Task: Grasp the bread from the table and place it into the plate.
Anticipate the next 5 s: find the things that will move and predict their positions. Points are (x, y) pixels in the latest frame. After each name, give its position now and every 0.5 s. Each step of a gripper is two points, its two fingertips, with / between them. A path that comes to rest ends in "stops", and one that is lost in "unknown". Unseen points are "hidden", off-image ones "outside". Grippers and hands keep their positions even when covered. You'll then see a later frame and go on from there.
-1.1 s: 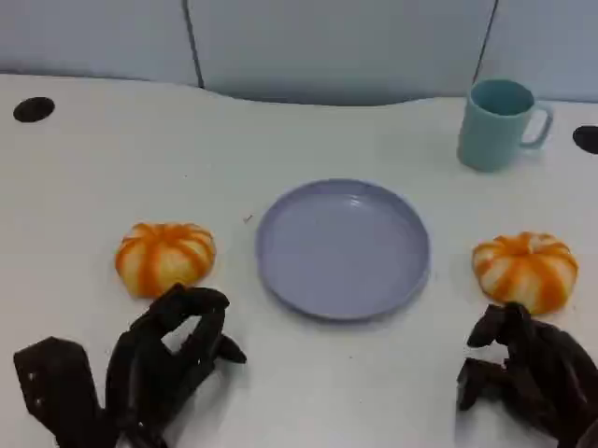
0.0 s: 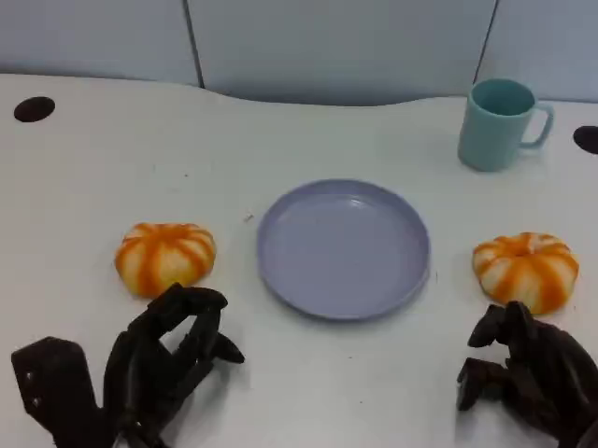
orange striped bread roll: (165, 259) (165, 259) (165, 259) (165, 259) (165, 259) (165, 259) (165, 259) (167, 259) (172, 260) (177, 262) (209, 238)
left black robot gripper: (242, 359)/(224, 302) (234, 347)/(221, 265) (226, 335)/(218, 228) (184, 315)/(214, 193) (169, 291)/(206, 185) (163, 287)/(202, 184) (165, 288)/(196, 212) (167, 289)/(190, 227) (170, 289)/(191, 235) (174, 289)/(195, 240) (203, 268)/(225, 219)
right black robot gripper: (462, 408)/(471, 344) (457, 407)/(468, 344) (452, 406)/(465, 343) (448, 403)/(462, 341) (442, 403)/(454, 341) (444, 404)/(454, 341) (447, 409)/(456, 346) (457, 418)/(468, 354) (465, 424)/(476, 359) stops

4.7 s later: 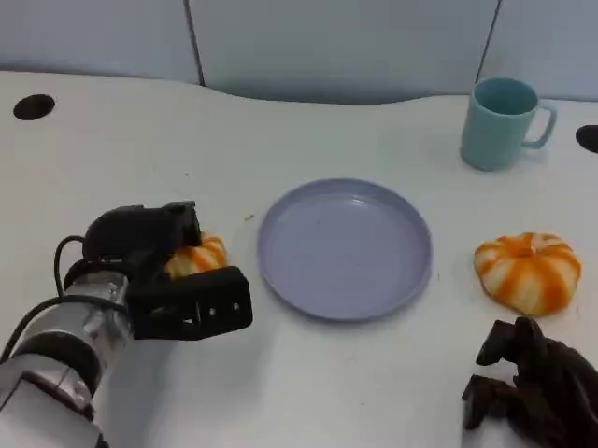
orange striped bread roll: (179, 262) (229, 222) (273, 193) (294, 213) (314, 232) (331, 248) stops
left black robot gripper: (176, 288)/(196, 242) (222, 254)/(244, 203) (263, 230)/(288, 176) (282, 247)/(317, 191) (301, 264)/(347, 207) (315, 276)/(370, 213) (310, 263)/(368, 183) (295, 269)/(334, 189) (272, 286)/(278, 218) (249, 302)/(221, 248) (238, 352)/(216, 292)
right black robot gripper: (469, 427)/(480, 362) (465, 423)/(476, 358) (461, 420)/(472, 355) (459, 419)/(469, 355) (456, 419)/(467, 354) (454, 418)/(464, 354) (454, 418)/(464, 353) (453, 417)/(463, 352) (452, 415)/(462, 351) (451, 413)/(462, 350) (460, 417)/(470, 353)

